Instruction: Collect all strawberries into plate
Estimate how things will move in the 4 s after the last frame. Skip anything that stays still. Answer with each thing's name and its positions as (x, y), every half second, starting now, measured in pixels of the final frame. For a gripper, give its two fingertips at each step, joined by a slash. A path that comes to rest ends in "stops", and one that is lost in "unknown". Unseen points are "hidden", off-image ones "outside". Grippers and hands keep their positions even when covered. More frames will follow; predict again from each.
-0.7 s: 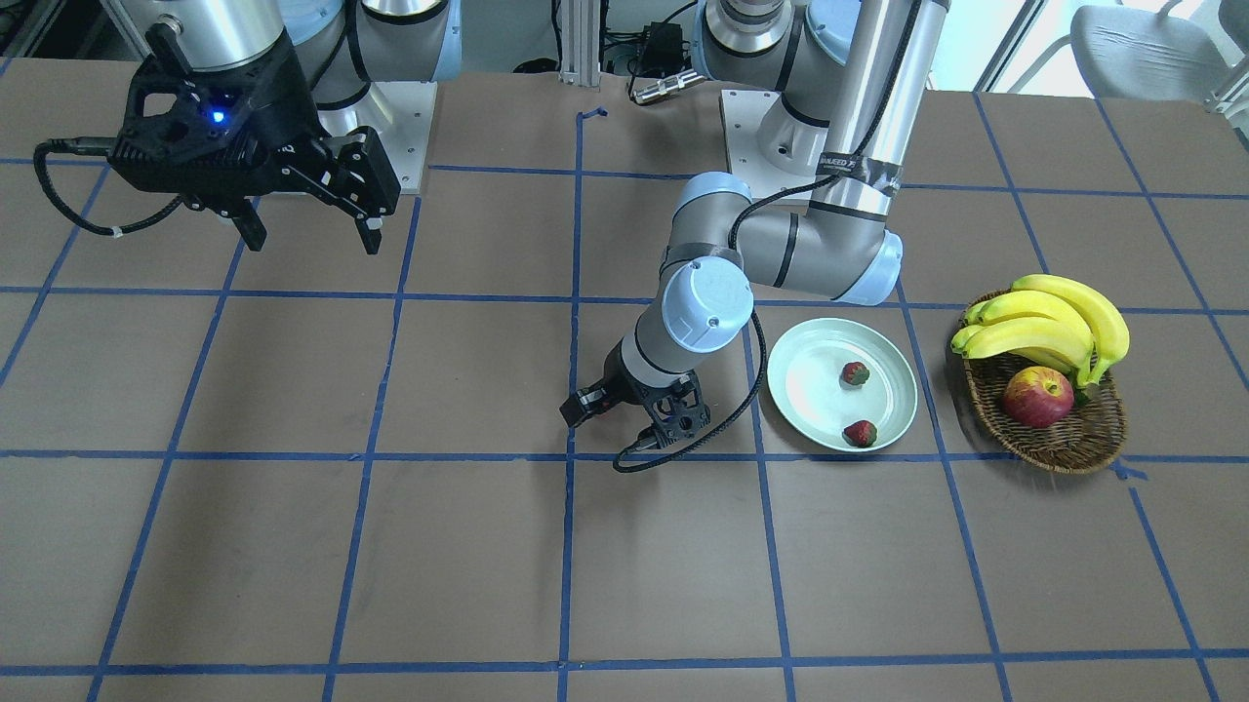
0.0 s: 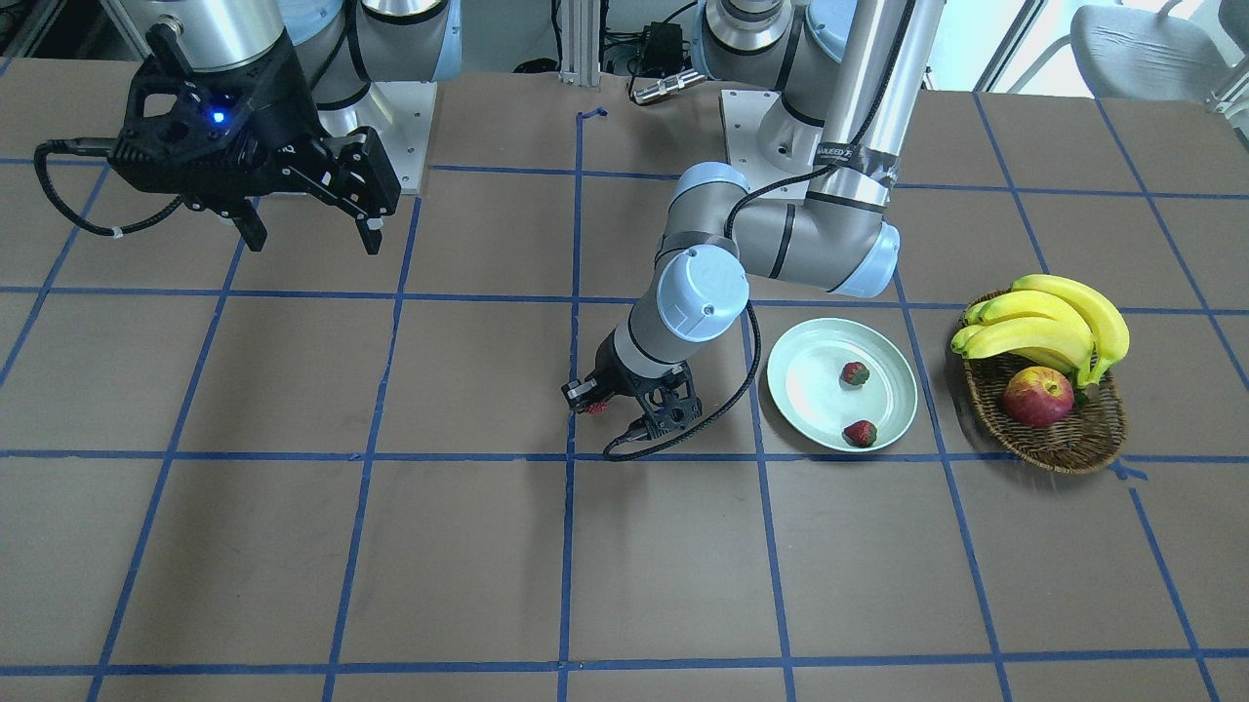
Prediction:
red strawberry: (597, 404) (683, 412) (751, 408) (817, 402) (844, 404) stops
robot's left gripper: (598, 398)/(579, 407) (673, 410)/(653, 420) (799, 386)/(779, 396) (847, 371)/(828, 382) (882, 368)/(832, 397) (881, 388)/(807, 412) (883, 341)/(792, 342) (852, 289)/(760, 285) (875, 262)/(783, 257)

